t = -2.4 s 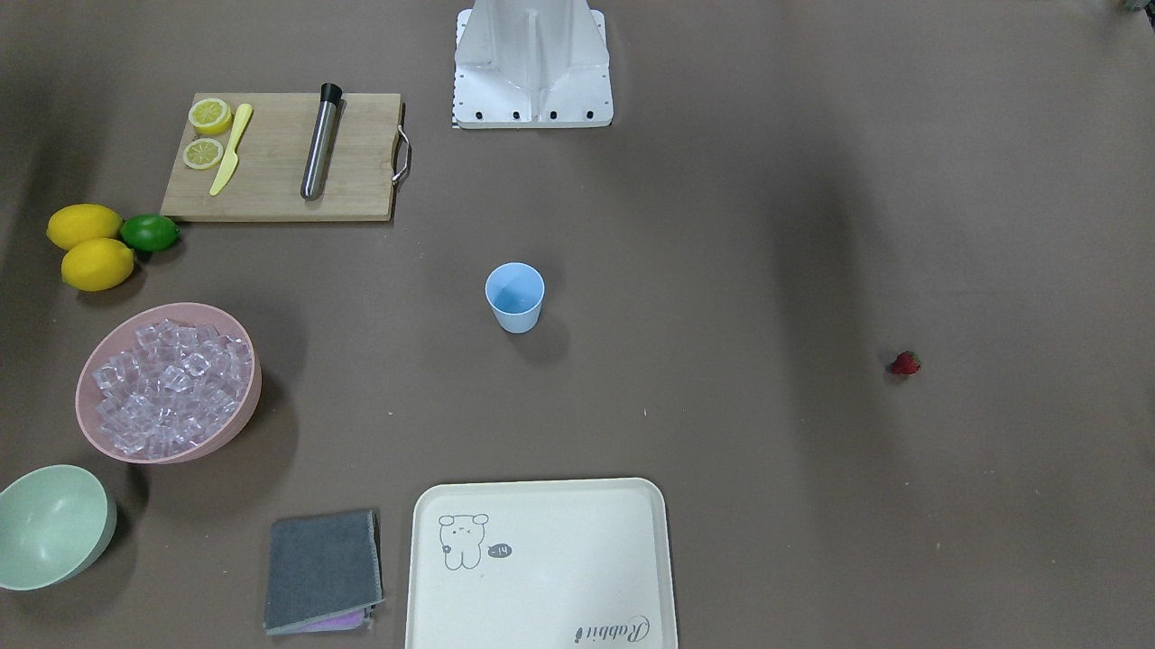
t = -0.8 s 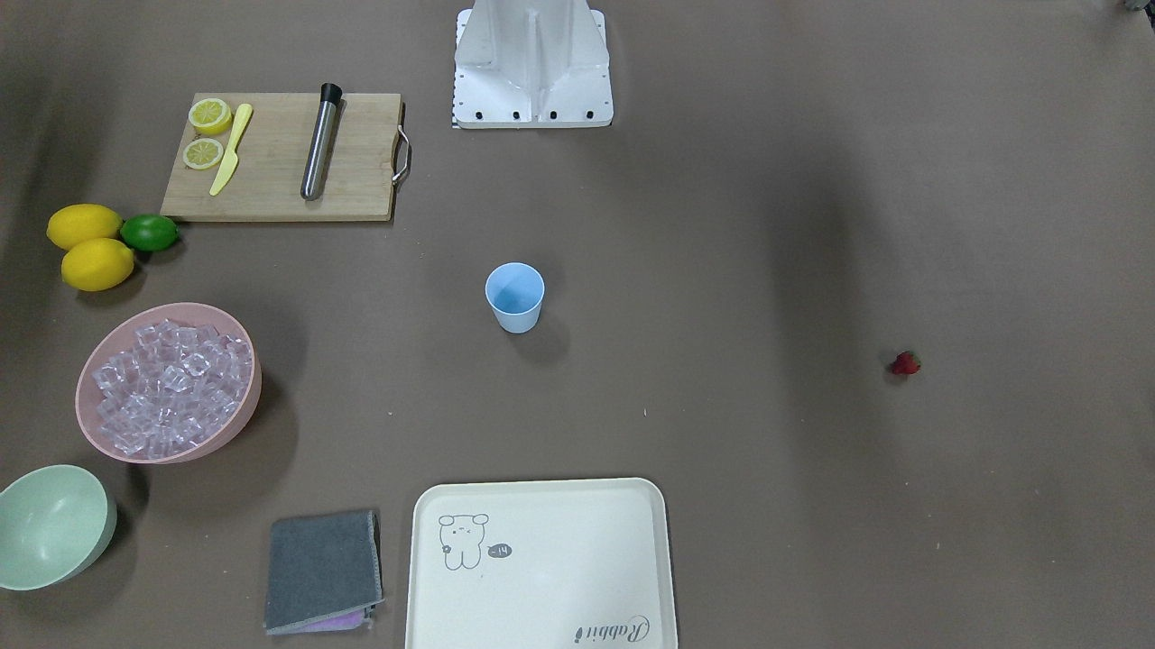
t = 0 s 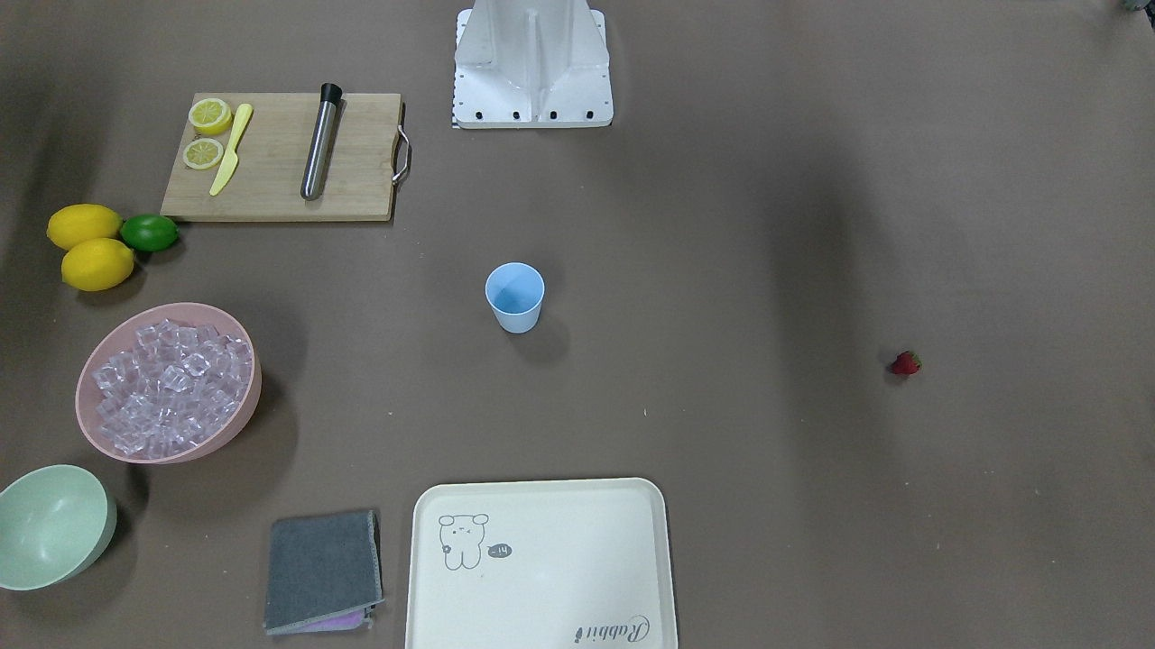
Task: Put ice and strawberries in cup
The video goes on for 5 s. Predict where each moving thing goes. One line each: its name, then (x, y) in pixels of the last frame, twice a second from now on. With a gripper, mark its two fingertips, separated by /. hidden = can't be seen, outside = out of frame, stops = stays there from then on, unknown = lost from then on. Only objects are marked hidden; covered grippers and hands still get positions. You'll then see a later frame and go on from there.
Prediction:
robot's right gripper: outside outside outside outside outside outside (70, 302)/outside (168, 337)/(90, 342) (187, 361)/(110, 365) (201, 371)/(128, 373) (208, 375)/(137, 378)

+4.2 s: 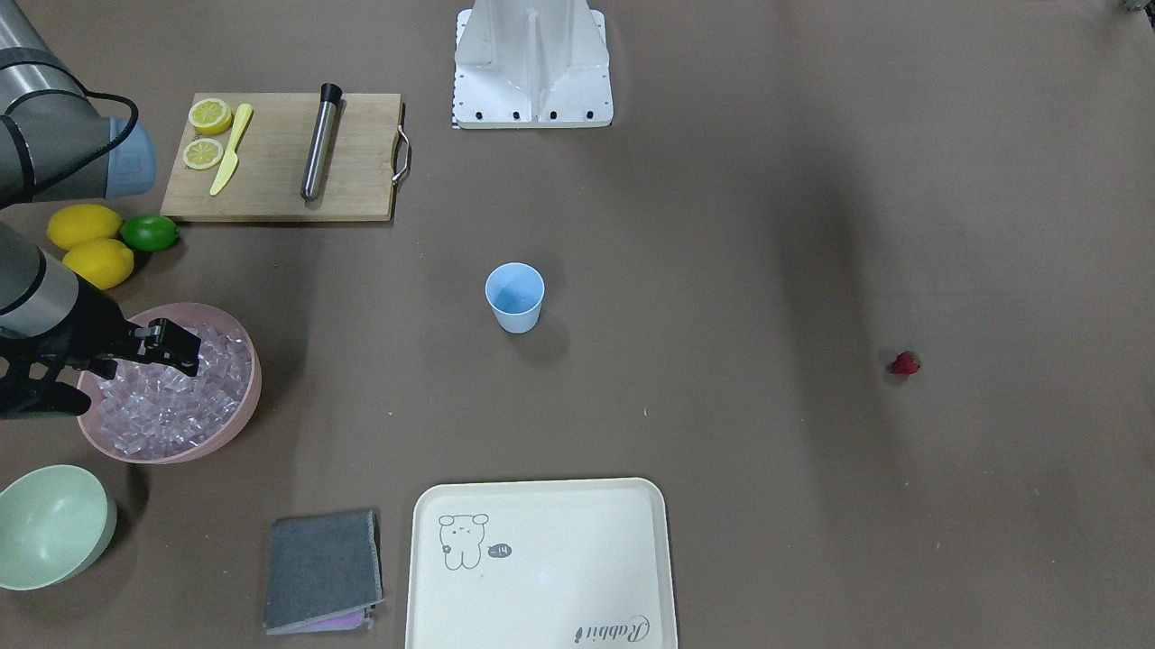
clear ice cube: (179, 379) (179, 379) (179, 379) (179, 379) (179, 379) (179, 379) (183, 381) (174, 377) (211, 362) (315, 342) (379, 316)
robot's right gripper: (193, 368)/(116, 371) (204, 372)/(133, 373) (212, 379)/(142, 382) (221, 378)/(152, 383) (219, 376)/(151, 381) (216, 376)/(154, 380) (202, 377)/(176, 379) (189, 374)/(162, 376) (210, 369)/(181, 374) (383, 328)/(355, 333) (489, 292)/(464, 297)

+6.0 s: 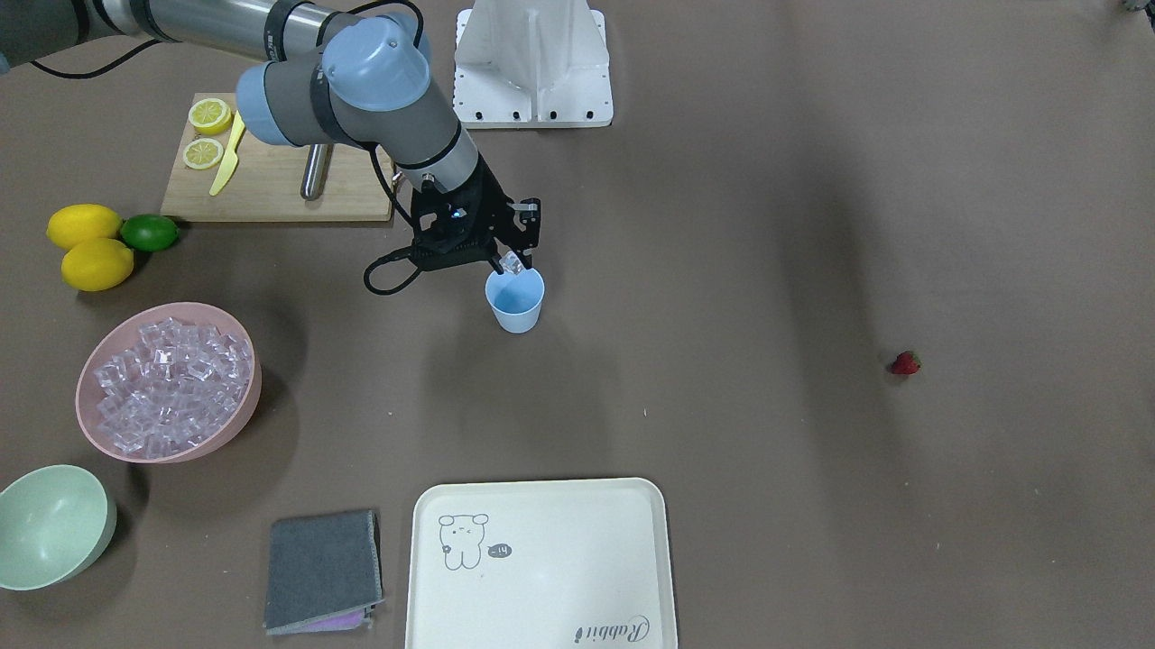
clear ice cube: (511, 263) (509, 273) (514, 289) (518, 303) stops
robot's right gripper: (527, 267)/(504, 272) (527, 277)/(502, 282) (540, 274)/(475, 285) (484, 305)/(416, 318) (347, 333)/(270, 343) (209, 344)/(122, 354) (189, 346)/(106, 352) (215, 343)/(140, 348) (220, 336)/(153, 341) (217, 334)/(156, 338) (225, 336)/(166, 341)

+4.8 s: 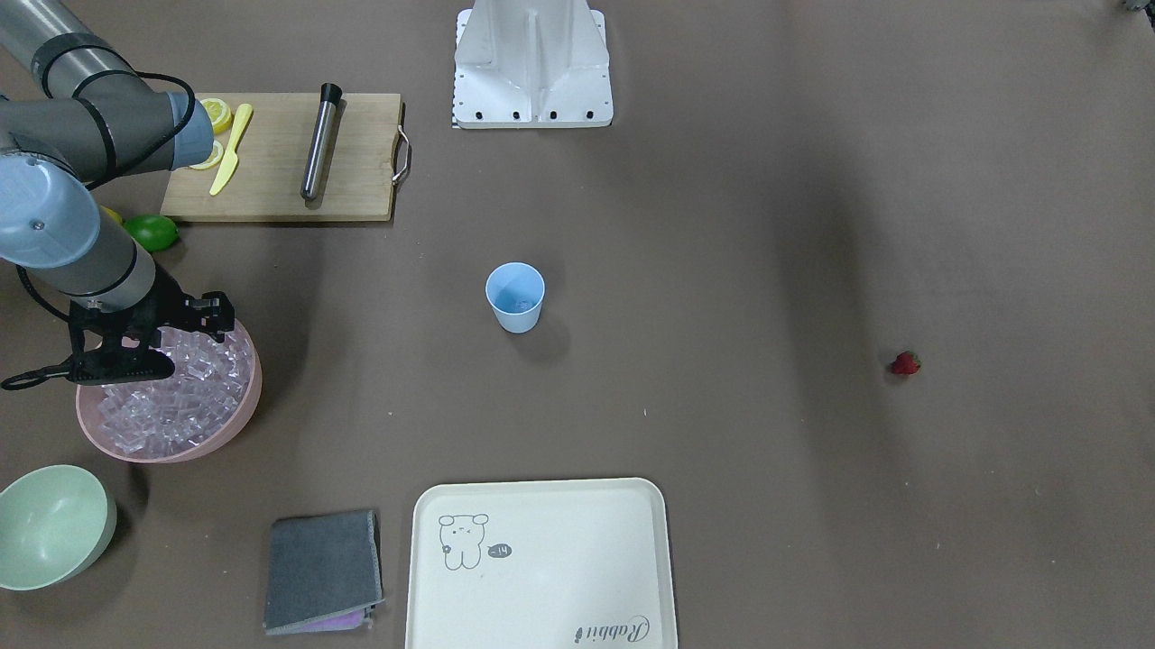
clear ice cube: (206, 341) (206, 341) (205, 341) (197, 337) (189, 333) (269, 319) (370, 302) (472, 286) (505, 287) (512, 294) (511, 297)
robot's right gripper: (220, 335)/(162, 340) (225, 336)/(167, 340) (220, 336)/(165, 340) (208, 337)/(181, 339) (203, 333)/(180, 335) (248, 310)/(224, 313) (392, 285)/(370, 289) (499, 283)/(480, 287) (524, 278)/(505, 282) (532, 282)/(492, 289) (513, 273)/(444, 282)

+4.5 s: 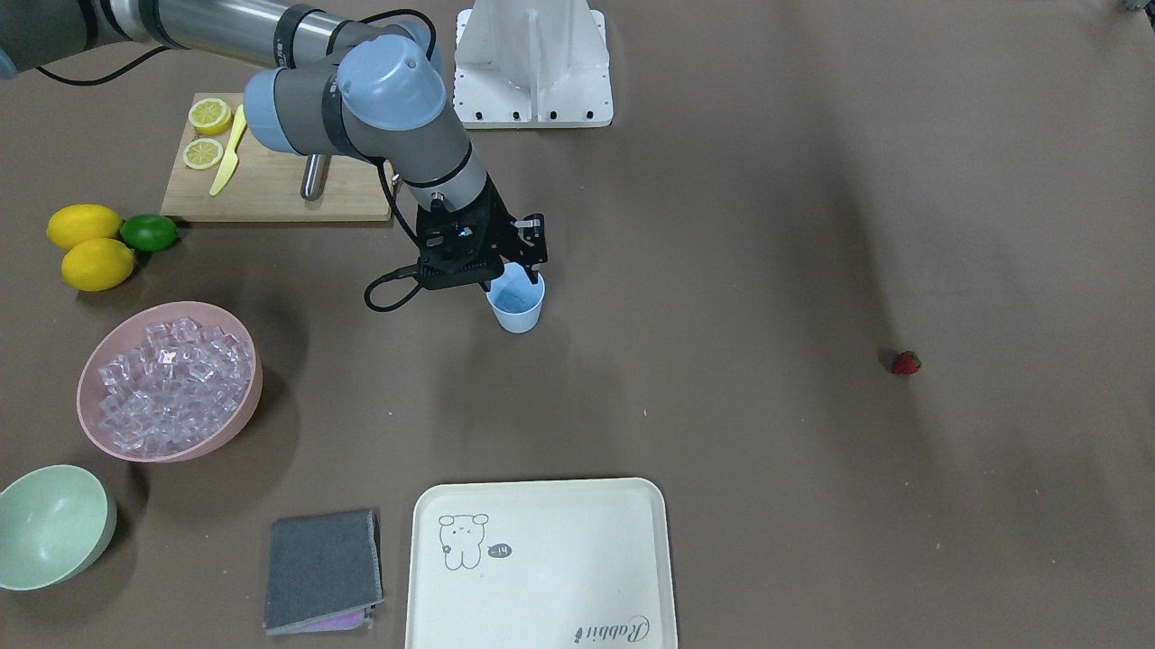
robot's right gripper: (532, 283)/(493, 289) (516, 273)/(447, 282) (389, 300)/(311, 302) (251, 343)/(176, 323) (207, 375)/(151, 338) (223, 397)/(176, 362) (219, 391)/(176, 360) (214, 389)/(174, 360) (215, 384)/(184, 362) (213, 380)/(183, 359) (212, 373)/(198, 363)

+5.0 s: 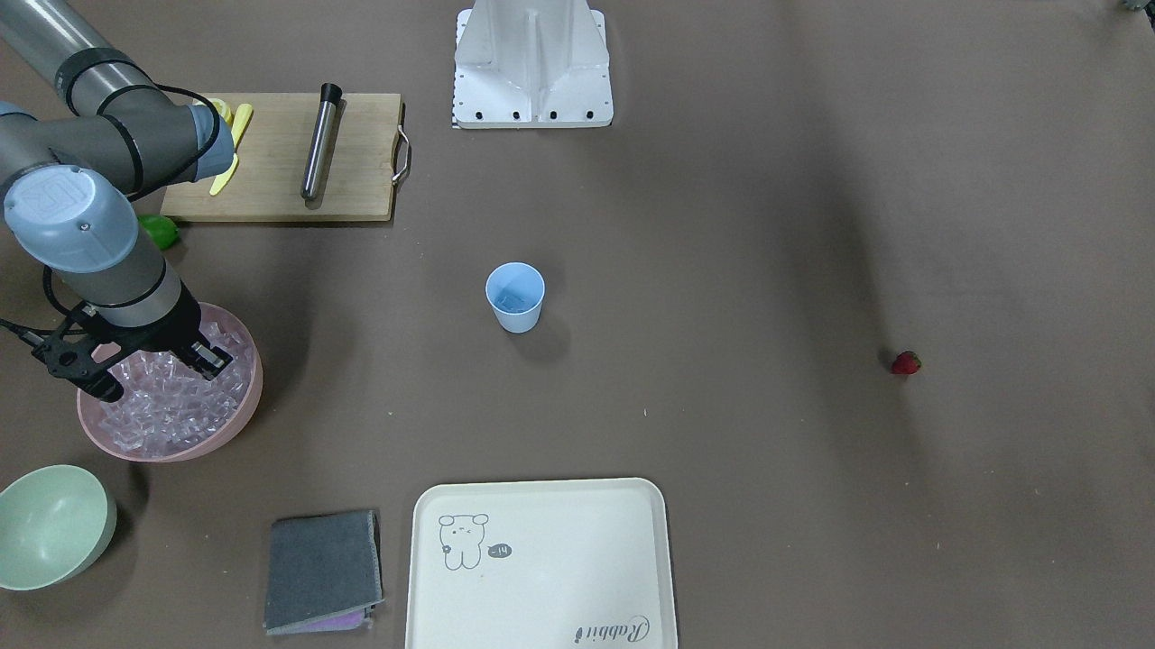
clear ice cube: (215, 373) (225, 348) (241, 322) (389, 270) (490, 245) (503, 264) (508, 267) (514, 280) (520, 297) stops
robot's left gripper: outside outside outside outside outside outside outside outside outside outside (1123, 314)/(1056, 295)
robot's right gripper: (212, 373)/(198, 363) (184, 366)/(168, 357) (256, 324)/(238, 320) (444, 267)/(427, 268) (510, 249)/(493, 251) (515, 272)/(499, 273) (520, 274)/(504, 276) (532, 274)/(500, 277) (522, 265)/(458, 270) (421, 251)/(356, 257) (327, 263)/(261, 270)

